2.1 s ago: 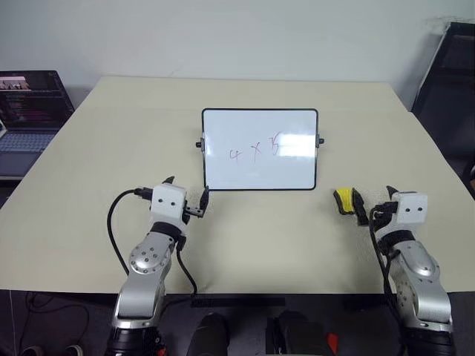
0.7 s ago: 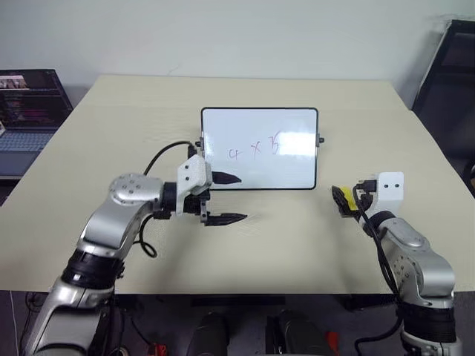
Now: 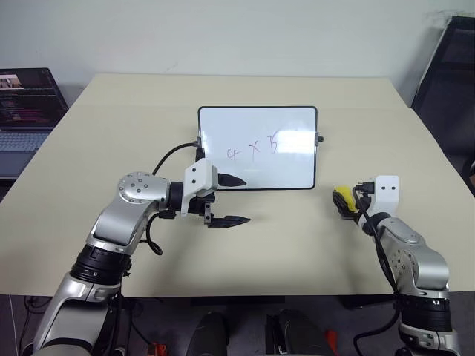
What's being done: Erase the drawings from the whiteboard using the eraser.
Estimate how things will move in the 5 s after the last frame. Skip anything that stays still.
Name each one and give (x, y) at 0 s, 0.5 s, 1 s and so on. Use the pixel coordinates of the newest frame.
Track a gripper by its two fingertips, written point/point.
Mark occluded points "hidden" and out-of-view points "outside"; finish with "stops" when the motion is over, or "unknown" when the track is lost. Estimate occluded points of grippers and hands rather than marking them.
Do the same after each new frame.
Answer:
yellow and black eraser: (344, 201) (344, 201) (344, 200) (338, 187) (307, 139) (289, 139) (275, 138) (273, 139) (272, 150) (273, 149) (266, 139)
left gripper: (247, 184)/(251, 220) (247, 183)/(251, 219) (245, 183)/(250, 218) (236, 177)/(247, 208) (219, 159)/(238, 184) (222, 151)/(242, 176) (224, 146)/(246, 170) (225, 151)/(246, 175) (225, 155)/(246, 179) stops
right gripper: (332, 191)/(360, 186) (331, 190)/(357, 185) (332, 193)/(352, 188) (326, 182)/(342, 177) (292, 138)/(309, 132) (278, 139)/(293, 132) (267, 140)/(280, 132) (266, 141)/(279, 133) (265, 152)/(278, 144) (266, 151)/(278, 143) (259, 142)/(271, 133)

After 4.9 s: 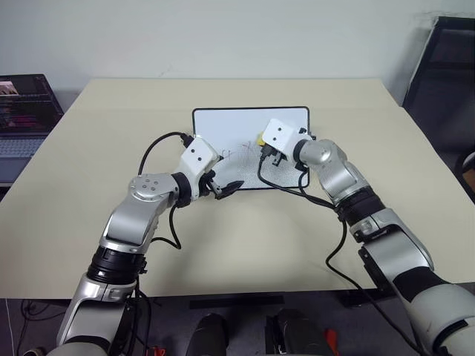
yellow and black eraser: (266, 141) (267, 133) (270, 135) (266, 139) (256, 139) (268, 139) (285, 141) (303, 172) (295, 169) (269, 146) (259, 150)
left gripper: (223, 158)/(244, 181) (225, 158)/(246, 182) (226, 158)/(247, 182) (227, 159)/(248, 182) (227, 160)/(248, 184) (227, 161)/(248, 185) (209, 172)/(234, 189) (197, 165)/(225, 177) (189, 154)/(220, 166) (197, 156)/(225, 172) (203, 161)/(229, 178)
right gripper: (259, 144)/(271, 135) (260, 136)/(272, 126) (263, 138)/(275, 128) (260, 142)/(272, 133) (249, 142)/(261, 132) (261, 142)/(273, 133) (271, 138)/(289, 134) (289, 164)/(308, 165) (279, 161)/(299, 161) (257, 145)/(273, 138) (249, 152)/(264, 144)

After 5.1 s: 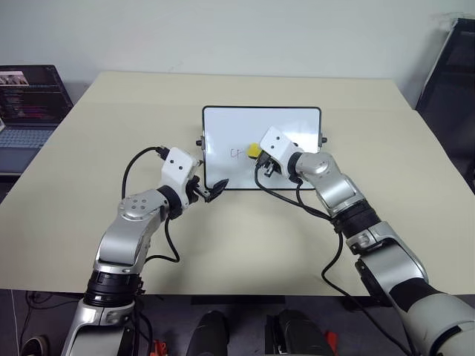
yellow and black eraser: (258, 153) (260, 157) (260, 163) (264, 160) (275, 169) (283, 178) (271, 177) (243, 150) (232, 156) (235, 158) (239, 160)
left gripper: (203, 162)/(229, 179) (207, 162)/(233, 179) (209, 162)/(235, 179) (207, 163)/(233, 180) (195, 167)/(223, 181) (187, 168)/(215, 180) (189, 160)/(218, 174) (193, 167)/(219, 182) (196, 165)/(222, 182) (201, 165)/(227, 181) (206, 164)/(232, 181)
right gripper: (249, 155)/(263, 146) (252, 160)/(265, 150) (253, 166)/(265, 156) (255, 163)/(268, 153) (262, 168)/(278, 162) (266, 175)/(285, 170) (255, 175)/(273, 169) (231, 152)/(246, 141) (224, 160)/(236, 149) (228, 163)/(239, 151) (232, 165)/(241, 152)

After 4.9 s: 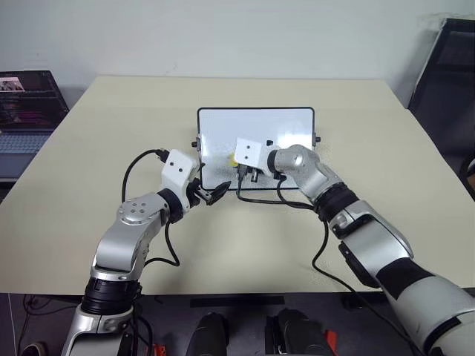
yellow and black eraser: (238, 160) (239, 158) (233, 155) (234, 159) (237, 158) (247, 156) (274, 154) (328, 186) (347, 201) stops
left gripper: (206, 164)/(232, 181) (206, 165)/(232, 182) (205, 165)/(231, 182) (205, 167)/(231, 184) (206, 168)/(232, 185) (207, 164)/(233, 182) (215, 166)/(240, 188) (273, 177)/(282, 209) (295, 186)/(298, 220) (292, 184)/(298, 218) (200, 184)/(229, 195)
right gripper: (232, 165)/(241, 153) (233, 164)/(242, 151) (226, 161)/(236, 149) (227, 165)/(236, 153) (230, 164)/(240, 151) (240, 162)/(250, 149) (263, 156)/(278, 147) (317, 184)/(333, 179) (337, 195)/(354, 193) (333, 188)/(360, 186) (328, 195)/(361, 191)

